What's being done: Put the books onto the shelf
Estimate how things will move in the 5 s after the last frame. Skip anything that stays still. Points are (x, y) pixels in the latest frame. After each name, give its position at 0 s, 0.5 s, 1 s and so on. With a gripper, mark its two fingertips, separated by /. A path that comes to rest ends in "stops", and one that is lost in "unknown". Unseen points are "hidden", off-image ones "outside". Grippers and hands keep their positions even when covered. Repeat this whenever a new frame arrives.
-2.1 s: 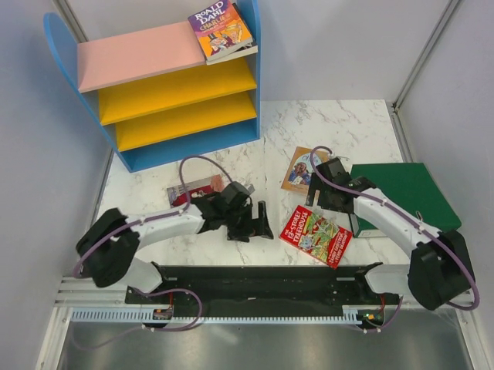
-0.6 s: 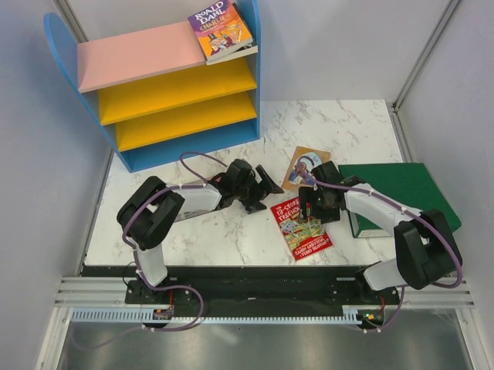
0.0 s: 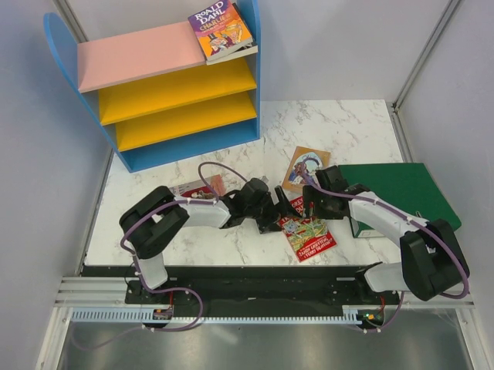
red Treehouse book: (305, 228) (306, 228) (306, 228) (305, 228) (299, 227) (297, 225) (297, 223) (294, 216) (286, 206) (277, 199) (275, 191)
robot's left gripper: (282, 228)/(299, 216) (284, 231)/(300, 218) (284, 232)/(300, 218) (282, 231)/(298, 217) (278, 227)/(292, 212) (277, 225)/(291, 210) (276, 225)/(290, 209) (272, 223)/(287, 209) (249, 229)/(264, 219) (265, 211)/(274, 205) (273, 204)/(274, 203)
robot's right gripper: (303, 216)/(324, 217) (297, 212)/(318, 212) (298, 213)/(318, 213) (297, 215)/(316, 215) (294, 216)/(312, 217) (290, 217)/(307, 218) (297, 215)/(304, 215) (300, 215)/(300, 215) (292, 195)/(293, 195) (284, 197)/(285, 197) (282, 196)/(293, 200)

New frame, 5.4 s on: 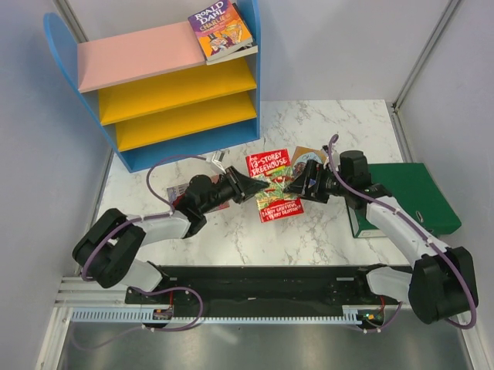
red Treehouse book: (274, 186) (278, 179) (281, 174) (289, 162) (294, 153) (295, 150) (295, 151) (293, 153) (292, 152) (291, 154) (263, 92)
robot's left gripper: (267, 185)/(268, 183) (275, 169)/(275, 168) (272, 177)/(273, 175) (251, 192)/(258, 184) (258, 194)/(266, 186) (268, 182)/(275, 174) (270, 179)/(276, 173) (279, 168)/(283, 163) (279, 175)/(281, 172) (280, 174)/(280, 173) (258, 130)/(260, 128)
robot's right gripper: (285, 190)/(299, 195) (285, 182)/(294, 187) (288, 186)/(289, 186) (293, 170)/(295, 171) (297, 161)/(298, 162) (299, 158)/(300, 159) (299, 158)/(299, 160) (296, 161)/(297, 162) (295, 161)/(296, 163) (293, 160)/(297, 167) (298, 164)/(309, 171)

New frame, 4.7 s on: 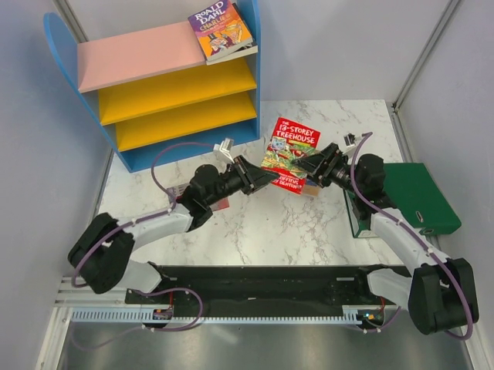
red Treehouse book: (290, 155) (252, 68) (222, 33) (220, 16) (224, 12) (226, 15) (226, 16) (224, 18) (222, 28) stops
robot's left gripper: (277, 175)/(279, 174) (244, 103)/(245, 101) (220, 61)/(222, 58) (220, 36)/(221, 33) (221, 27)/(222, 24) (224, 32)/(224, 24) (223, 34)/(222, 11) (222, 37)/(220, 9) (224, 53)/(224, 25) (226, 72)/(227, 46) (219, 67)/(218, 53)
robot's right gripper: (293, 161)/(299, 170) (298, 172)/(310, 179) (298, 192)/(311, 200) (297, 194)/(310, 203) stops

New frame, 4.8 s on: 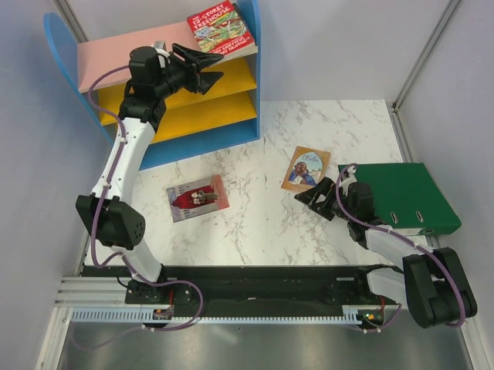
pink and grey illustrated book: (198, 198) (198, 198) (198, 198) (198, 198) (198, 198) (198, 198) (198, 198) (198, 198) (195, 199) (192, 201) (189, 203)
robot's left gripper: (222, 72)/(221, 56) (218, 60)/(217, 55) (216, 51)/(215, 46) (218, 54)/(216, 39) (216, 59)/(213, 43) (217, 64)/(215, 49) (211, 110)/(211, 102) (196, 211)/(207, 196) (182, 224)/(196, 206) (175, 228)/(187, 209) (179, 224)/(189, 206)
robot's right gripper: (296, 196)/(309, 205) (296, 197)/(308, 206) (295, 197)/(308, 206) (295, 197)/(308, 206) (295, 197)/(308, 206) (295, 197)/(308, 207) (295, 199)/(308, 208) (290, 190)/(306, 197) (241, 203)/(260, 204) (219, 183)/(238, 184) (216, 190)/(216, 191)

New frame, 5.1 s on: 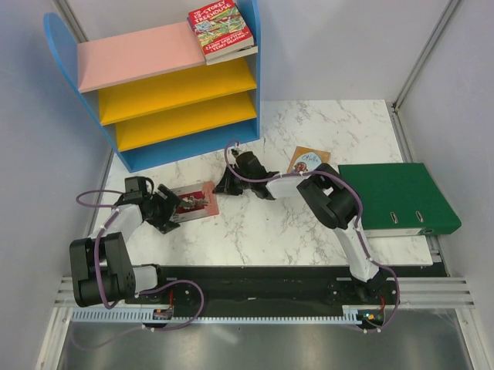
pink and grey illustrated book: (188, 203) (193, 209) (195, 211) (195, 211) (195, 211) (209, 203) (219, 169) (221, 164) (232, 157) stops
robot's left gripper: (178, 224)/(189, 206) (177, 223)/(188, 205) (174, 222)/(186, 204) (174, 222)/(186, 204) (175, 220)/(186, 202) (173, 210)/(184, 194) (190, 204)/(197, 193) (197, 196)/(203, 186) (197, 189)/(203, 178) (212, 186)/(217, 178) (216, 186)/(219, 182)
robot's right gripper: (216, 192)/(216, 192) (211, 226)/(211, 226) (218, 222)/(229, 220) (209, 209)/(222, 206) (208, 208)/(208, 208) (221, 203)/(222, 203) (233, 172)/(234, 172) (238, 168)/(238, 168) (247, 160)/(248, 160) stops

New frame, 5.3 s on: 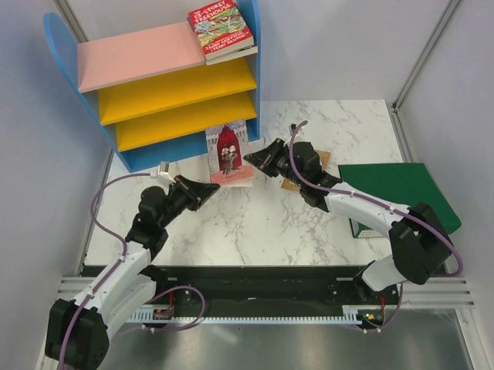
pink and grey illustrated book: (229, 153) (230, 155) (230, 154) (225, 132) (209, 76) (178, 48) (170, 38) (170, 36) (171, 38) (171, 43) (171, 45)
robot's left gripper: (218, 185)/(218, 185) (217, 186)/(219, 182) (220, 180)/(220, 180) (216, 163)/(216, 163) (193, 103)/(193, 103) (166, 77)/(166, 77) (157, 58)/(157, 58) (157, 49)/(157, 49) (158, 55)/(158, 53) (159, 55)/(158, 50) (157, 68)/(156, 43)
robot's right gripper: (247, 157)/(247, 157) (248, 160)/(248, 160) (248, 160)/(248, 160) (253, 161)/(266, 169) (261, 196)/(277, 202) (258, 199)/(275, 204) (258, 201)/(274, 206) stops

